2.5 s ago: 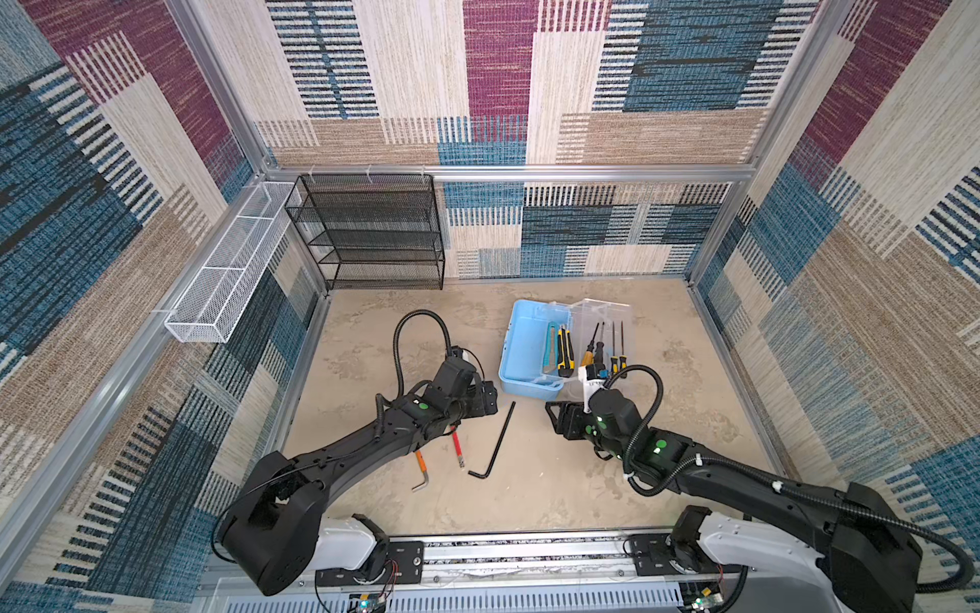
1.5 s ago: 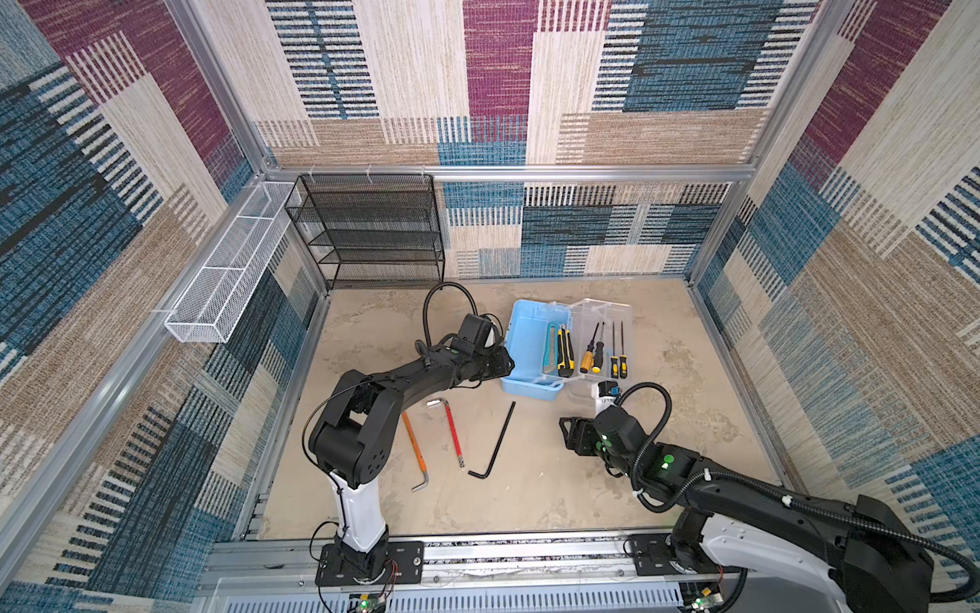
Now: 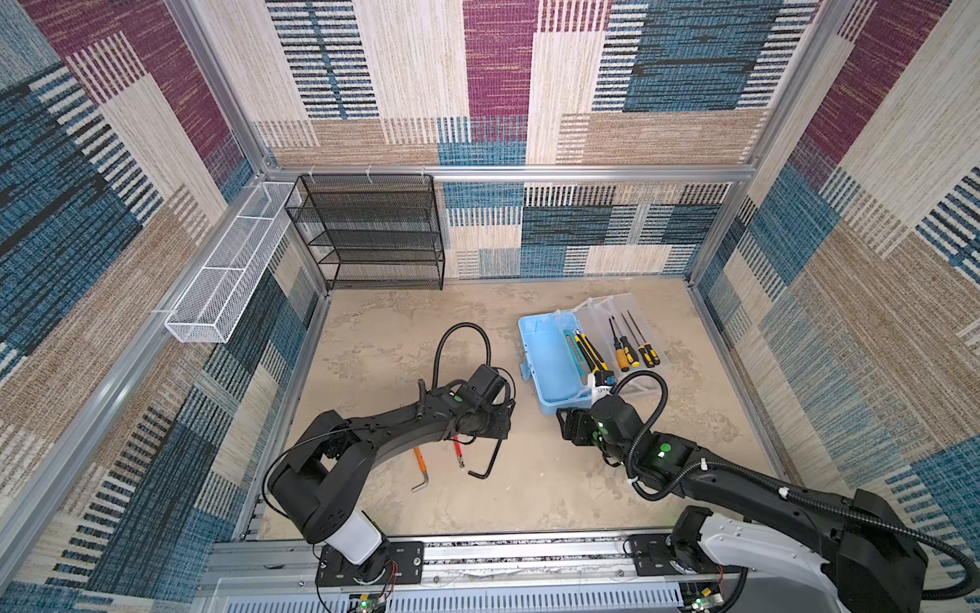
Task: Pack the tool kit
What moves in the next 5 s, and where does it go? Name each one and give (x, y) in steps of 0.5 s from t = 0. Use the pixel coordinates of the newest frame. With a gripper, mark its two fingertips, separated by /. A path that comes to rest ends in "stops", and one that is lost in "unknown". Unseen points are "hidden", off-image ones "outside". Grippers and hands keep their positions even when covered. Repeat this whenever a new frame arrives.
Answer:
black hex key: (496, 443) (496, 443) (496, 444) (495, 445) (495, 439) (515, 400) (544, 360) (553, 351) (554, 358) (554, 365) (554, 369)
robot's left gripper: (490, 425)/(510, 427) (492, 438)/(507, 443) (497, 440)/(503, 443) (499, 441)/(502, 442) (499, 434)/(502, 435) (516, 397)/(518, 397) (545, 352)/(547, 352) (554, 346)/(556, 344) (548, 356)/(554, 352) (544, 360)/(554, 354) (503, 372)/(526, 365)
robot's right gripper: (558, 411)/(585, 413) (568, 400)/(595, 402) (571, 394)/(599, 396) (573, 392)/(601, 394) (577, 394)/(605, 396) (583, 395)/(611, 397) (591, 397)/(620, 400) (597, 400)/(625, 404) (598, 402)/(627, 405) (599, 398)/(627, 402) (583, 391)/(605, 391)

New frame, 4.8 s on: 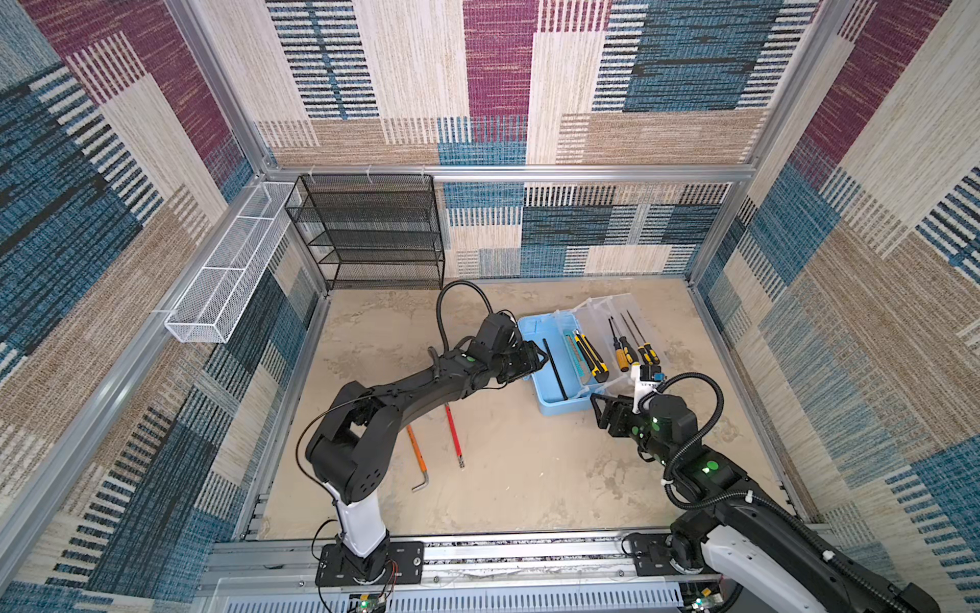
red hex key: (452, 431) (452, 431) (452, 431) (461, 430) (476, 426) (482, 423) (482, 423) (479, 424) (478, 424) (482, 421) (490, 419)
robot's left gripper: (530, 366)/(548, 357) (449, 397)/(474, 387) (422, 434)/(442, 425) (440, 434)/(456, 429) (477, 421)/(491, 419) (456, 424)/(471, 419) (415, 449)/(436, 442) stops
robot's right gripper: (592, 396)/(617, 398) (548, 392)/(570, 389) (505, 401)/(527, 395) (508, 402)/(533, 396) (513, 404)/(540, 398) (503, 410)/(526, 404) (489, 419)/(510, 413) (477, 415)/(496, 409) (475, 408)/(486, 402) stops

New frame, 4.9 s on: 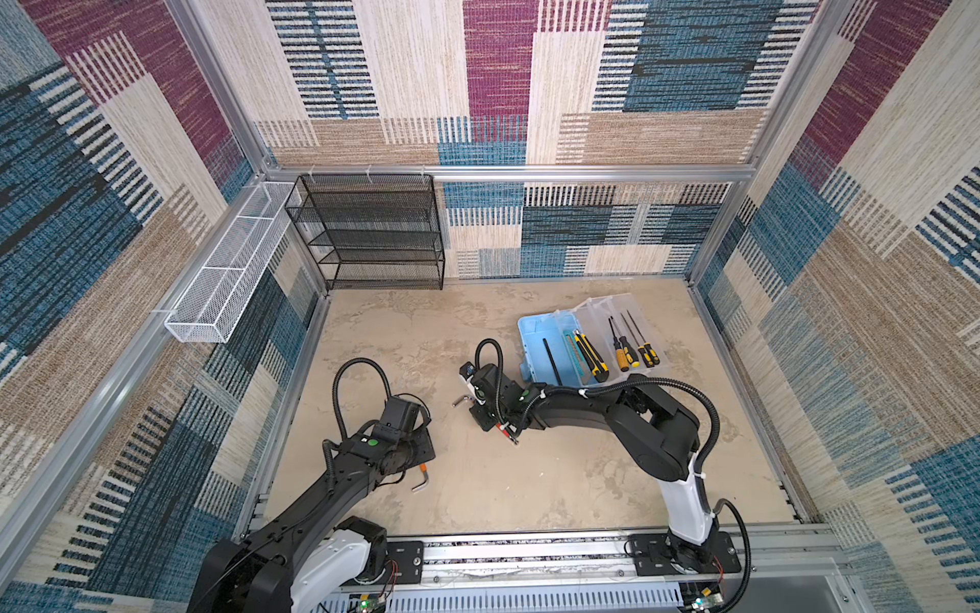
red hex key: (488, 418) (498, 421) (504, 403) (529, 382) (550, 365) stops
orange hex key: (416, 452) (416, 452) (416, 452) (416, 452) (416, 452) (416, 452) (416, 452) (416, 452) (422, 449) (435, 440) (462, 404)
robot's left gripper: (409, 454)/(430, 445) (410, 454)/(431, 446) (412, 455)/(432, 447) (414, 456)/(434, 448) (415, 455)/(434, 447) (414, 457)/(434, 449) (412, 457)/(431, 449) (415, 459)/(428, 454) (423, 454)/(426, 453) (436, 450)/(440, 449) (462, 414)/(465, 413)
robot's right gripper: (478, 407)/(481, 405) (485, 408)/(489, 405) (492, 387)/(495, 385) (535, 343)/(539, 342) (541, 344)/(545, 343) (546, 353)/(550, 352) (544, 354)/(552, 352) (539, 349)/(554, 345) (539, 346)/(562, 340) (552, 352)/(579, 345) (568, 358)/(601, 352)

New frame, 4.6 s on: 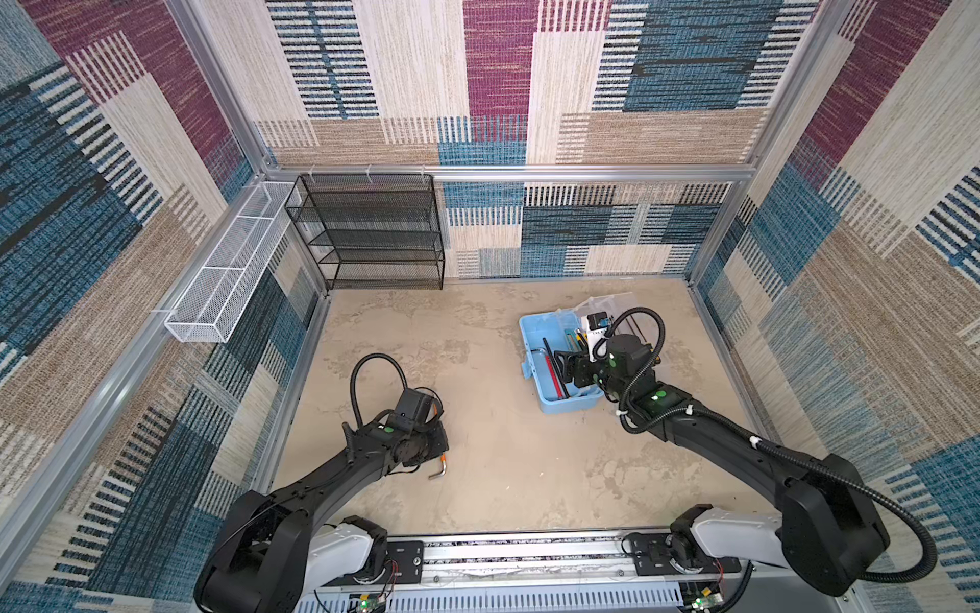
orange hex key: (438, 438) (469, 395) (518, 361) (546, 352) (561, 364) (571, 373) (573, 374) (573, 374) (573, 374) (578, 370) (584, 368)
robot's left gripper: (439, 445)/(443, 444) (471, 404)/(474, 403) (525, 362)/(529, 361) (548, 361)/(552, 360) (554, 366)/(556, 364) (555, 366)/(556, 366) (551, 362)/(557, 359) (530, 373)/(540, 372) (527, 382)/(538, 380) (536, 381)/(547, 379) (544, 383)/(554, 382)
robot's right gripper: (555, 353)/(585, 346) (573, 357)/(607, 353) (593, 357)/(627, 356) (596, 361)/(630, 361) (597, 363)/(631, 364) (599, 365)/(633, 367) (608, 361)/(643, 364) stops

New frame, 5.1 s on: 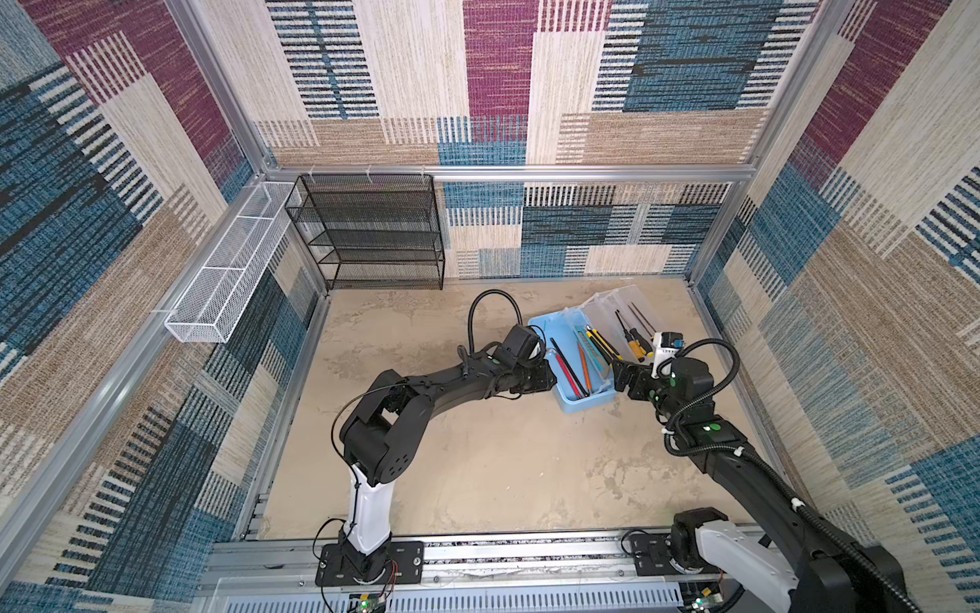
blue toolbox with clear lid: (597, 348) (597, 348) (597, 354) (597, 361) (586, 367) (567, 373) (549, 379) (541, 382) stops
black hex key: (568, 366) (568, 366) (566, 369) (563, 373) (551, 378) (532, 384) (516, 390) (508, 392) stops
red hex key: (567, 372) (567, 372) (562, 375) (558, 378) (545, 382) (526, 389) (510, 394) (502, 397) stops
orange hex key: (585, 368) (585, 368) (582, 374) (579, 381) (566, 387) (547, 393) (529, 399) (521, 402) stops
robot's left gripper: (546, 383)/(557, 381) (549, 381)/(560, 379) (556, 383)/(563, 381) (546, 384)/(551, 383) (530, 387)/(535, 386) (513, 395)/(518, 394) (487, 404)/(491, 403) (473, 403)/(485, 400) (497, 392)/(510, 390) (500, 393)/(513, 391) (479, 397)/(497, 394)
robot's right gripper: (614, 361)/(649, 366) (614, 362)/(648, 366) (614, 362)/(649, 366) (620, 360)/(655, 366) (613, 362)/(646, 366) (594, 365)/(619, 366) (565, 371)/(589, 369) (570, 366)/(600, 364) (592, 371)/(624, 372) (587, 377)/(615, 378) (585, 377)/(610, 377)

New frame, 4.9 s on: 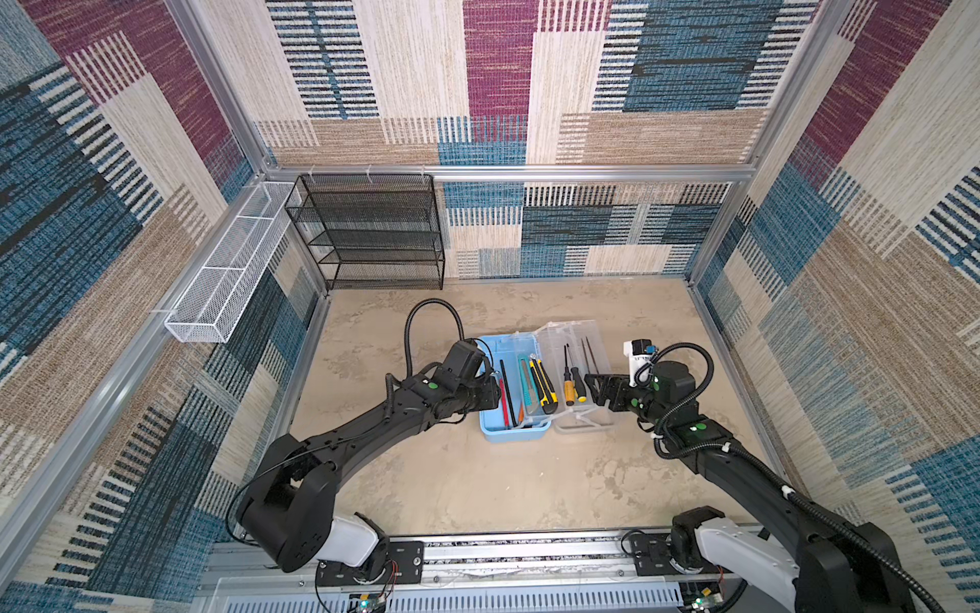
robot's left gripper: (483, 396)/(501, 393) (472, 405)/(491, 403) (472, 408)/(490, 406) (478, 411)/(495, 408) (478, 411)/(496, 408) (460, 415)/(480, 411) (454, 393)/(475, 389) (486, 364)/(506, 361) (503, 357)/(522, 354) stops
robot's right gripper: (585, 377)/(610, 378) (583, 373)/(607, 374) (573, 370)/(597, 370) (558, 368)/(580, 367) (549, 361)/(573, 361) (542, 360)/(566, 359) (540, 360)/(563, 358) (538, 361)/(562, 359) (538, 360)/(562, 358) (538, 358)/(563, 356) (547, 341)/(575, 339)

